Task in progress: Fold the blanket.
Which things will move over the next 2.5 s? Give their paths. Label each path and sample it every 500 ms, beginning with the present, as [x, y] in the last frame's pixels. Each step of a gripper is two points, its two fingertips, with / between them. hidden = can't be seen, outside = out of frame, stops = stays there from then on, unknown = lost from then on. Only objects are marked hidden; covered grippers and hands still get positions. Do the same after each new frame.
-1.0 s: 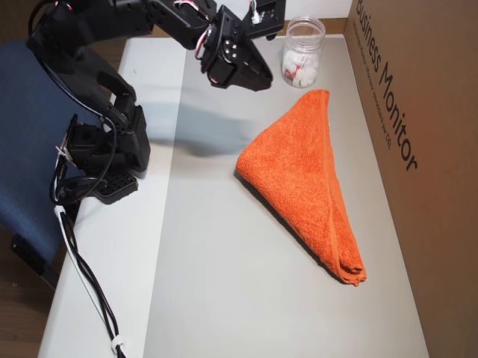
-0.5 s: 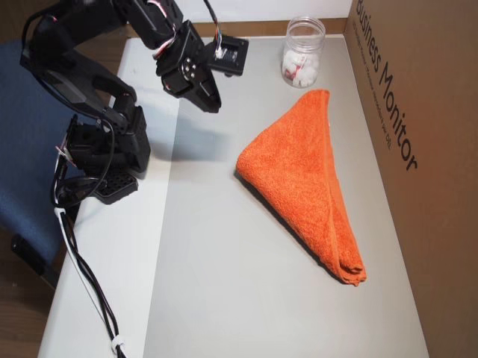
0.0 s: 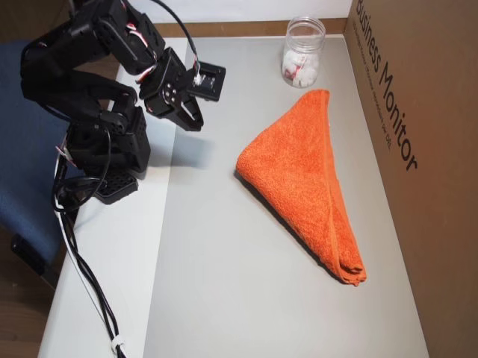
black robot gripper: [199, 131]/[202, 125] [192, 150]/[196, 144] [193, 162]/[196, 156] [193, 170]/[196, 164] stops

